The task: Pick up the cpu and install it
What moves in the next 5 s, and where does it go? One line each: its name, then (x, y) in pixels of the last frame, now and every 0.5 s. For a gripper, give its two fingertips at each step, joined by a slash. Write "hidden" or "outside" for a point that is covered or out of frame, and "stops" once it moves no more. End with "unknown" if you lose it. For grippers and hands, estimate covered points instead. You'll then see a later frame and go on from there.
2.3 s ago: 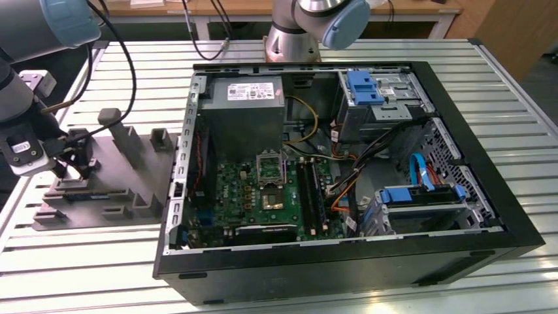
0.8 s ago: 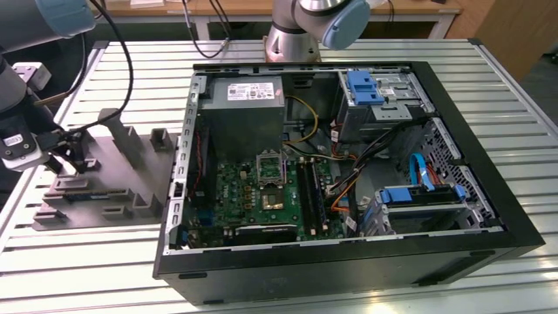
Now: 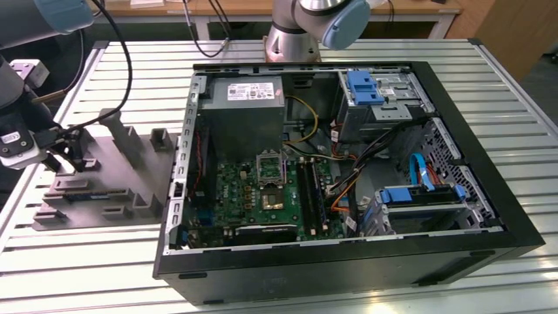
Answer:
silver square CPU: (66, 166) (66, 166) (66, 166) (65, 164) (62, 161) (58, 158) (55, 154) (51, 151) (46, 146) (40, 141) (35, 137)
gripper: (84, 174)/(63, 175) (84, 174)/(63, 175) (84, 174)/(63, 175) (83, 173)/(62, 174) (81, 170)/(59, 171) (77, 167)/(56, 168) (73, 162)/(51, 163) (69, 157)/(46, 159) (65, 153)/(42, 154) (60, 148)/(37, 150) (56, 144)/(33, 145)

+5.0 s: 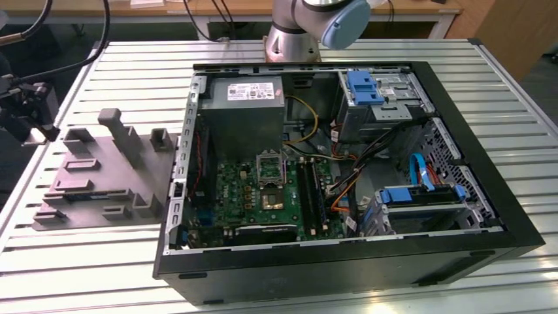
silver square CPU: (35, 137) (31, 133) (26, 128) (20, 122) (13, 114) (6, 107) (1, 100) (0, 95) hidden hidden hidden
gripper: (56, 144)/(33, 145) (52, 140)/(28, 141) (47, 134)/(22, 135) (42, 128)/(16, 129) (36, 122)/(10, 123) (30, 115)/(3, 117) (24, 109)/outside (17, 102)/outside (11, 95)/outside stops

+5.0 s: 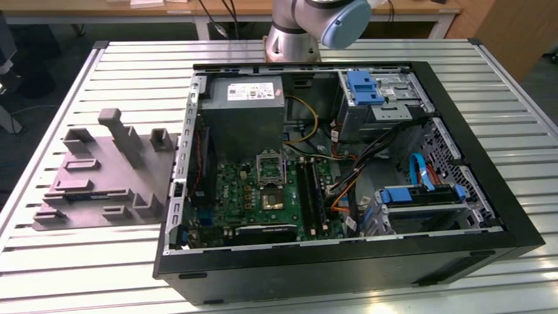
silver square CPU: hidden hidden hidden (44, 85) (54, 84) (70, 83) (85, 83) (101, 82) (118, 82) (135, 82) (152, 81)
gripper: (15, 94)/outside (29, 94)/(1, 95) (45, 93)/(17, 94) (60, 92)/(32, 93) (74, 91)/(46, 93) (90, 91)/(61, 92) (105, 90)/(77, 91) (120, 89)/(92, 91) (136, 89)/(108, 90) (152, 88)/(125, 89) (169, 87)/(142, 88)

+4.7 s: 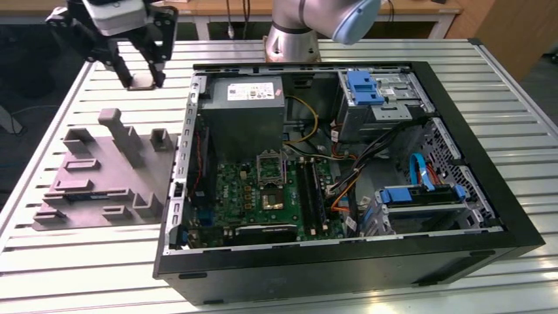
silver square CPU: (142, 81) (159, 81) (176, 81) (193, 80) (208, 79) (223, 79) (235, 80) (242, 82) (248, 84) (255, 85) (269, 85)
gripper: (159, 87)/(131, 89) (176, 87)/(148, 88) (192, 86)/(165, 87) (209, 85)/(182, 86) (223, 84)/(196, 86) (239, 84)/(212, 85) (251, 83)/(224, 85) (256, 85)/(229, 86) (258, 89)/(231, 90) (269, 90)/(242, 91) (285, 89)/(258, 91)

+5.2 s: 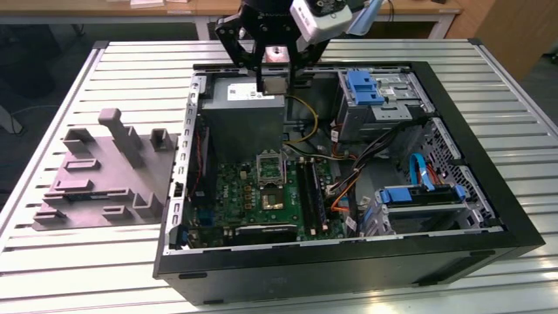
silver square CPU: (275, 85) (275, 86) (275, 87) (274, 89) (274, 90) (274, 92) (274, 96) (273, 102) (272, 108) (271, 116) (272, 123)
gripper: (289, 89)/(263, 90) (289, 89)/(263, 91) (289, 90)/(263, 91) (289, 90)/(263, 91) (290, 90)/(263, 92) (289, 94)/(263, 95) (288, 99)/(262, 100) (287, 105)/(261, 106) (286, 112)/(261, 113) (286, 121)/(260, 121) (286, 126)/(261, 127)

